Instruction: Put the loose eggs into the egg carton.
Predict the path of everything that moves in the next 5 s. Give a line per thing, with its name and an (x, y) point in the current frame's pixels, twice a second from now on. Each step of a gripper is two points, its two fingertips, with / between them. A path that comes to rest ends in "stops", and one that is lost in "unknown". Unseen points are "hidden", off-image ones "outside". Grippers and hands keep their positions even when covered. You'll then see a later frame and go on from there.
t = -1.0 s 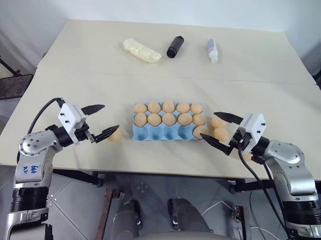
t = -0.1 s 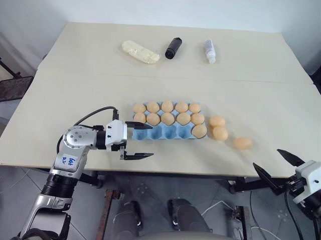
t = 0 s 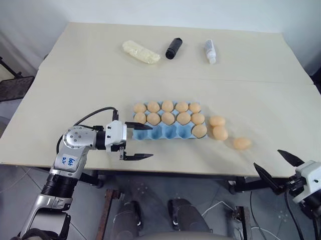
brown egg: (243, 143) (245, 147) (239, 143) (199, 133) (184, 131) stops
brown egg: (220, 133) (223, 134) (220, 133) hidden hidden (219, 133) (216, 134) (216, 136) (187, 121) (172, 129) (170, 133)
left gripper: (153, 128)/(153, 155) (143, 127)/(146, 152) (127, 125)/(135, 148) (120, 123)/(130, 145) (127, 122)/(136, 144) (144, 124)/(150, 148) (138, 125)/(145, 148) (125, 123)/(135, 145) (109, 124)/(122, 143) (117, 122)/(129, 143) (131, 120)/(142, 142)
right gripper: (277, 150)/(254, 163) (250, 134)/(234, 149) (232, 135)/(225, 145) (196, 122)/(187, 136) (209, 122)/(195, 140) (251, 140)/(234, 154) (223, 128)/(211, 143) (221, 134)/(209, 141) (193, 118)/(181, 127) (196, 121)/(185, 136) (237, 123)/(220, 138)

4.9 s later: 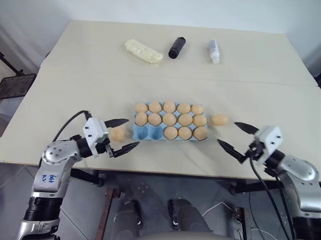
brown egg: (220, 120) (216, 119) (215, 118) (212, 112) (167, 121) (156, 131) (155, 133) stops
brown egg: (117, 134) (115, 134) (115, 135) (113, 135) (115, 135) (119, 134) (118, 134) (117, 134) (117, 134) (117, 132) (136, 126)
left gripper: (129, 120)/(140, 142) (141, 120)/(149, 143) (133, 122)/(143, 143) (113, 121)/(127, 140) (102, 122)/(117, 140) (106, 123)/(120, 141) (109, 124)/(122, 142) (107, 125)/(120, 142) (104, 126)/(117, 142) (112, 126)/(125, 135) (133, 120)/(145, 132)
right gripper: (234, 122)/(217, 139) (250, 123)/(231, 136) (221, 113)/(212, 125) (210, 105)/(204, 117) (164, 114)/(160, 126) (173, 115)/(167, 136) (194, 117)/(187, 141) (193, 121)/(186, 145) (192, 124)/(185, 149) (193, 124)/(184, 149) (195, 127)/(184, 151)

